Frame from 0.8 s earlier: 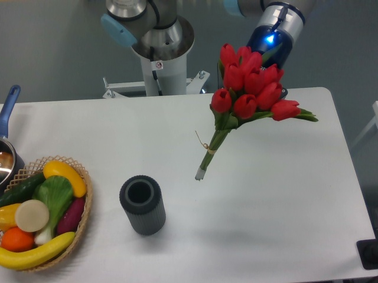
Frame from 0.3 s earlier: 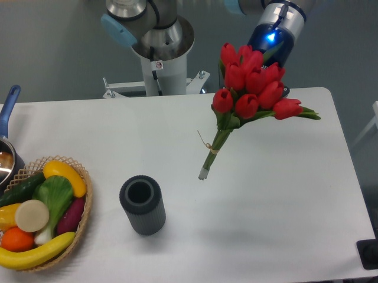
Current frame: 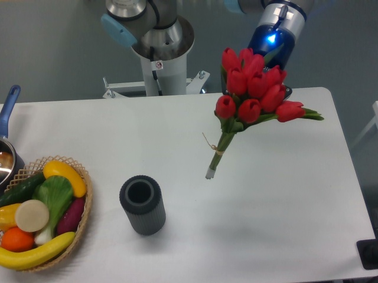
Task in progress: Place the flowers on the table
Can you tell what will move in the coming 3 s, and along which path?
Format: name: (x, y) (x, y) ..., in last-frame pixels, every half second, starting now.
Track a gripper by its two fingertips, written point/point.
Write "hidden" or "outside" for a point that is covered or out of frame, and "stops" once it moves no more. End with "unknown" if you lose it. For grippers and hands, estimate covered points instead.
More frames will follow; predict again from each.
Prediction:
red tulip bouquet: (251, 102) (250, 118) (249, 134) (242, 156) (236, 180) (232, 196) (232, 200)
gripper: (243, 129)/(227, 123) (256, 133)/(241, 129) (257, 147)/(244, 144) (258, 158)/(247, 154) (248, 176)/(239, 171) (246, 189)/(232, 179) (252, 187)/(224, 170)

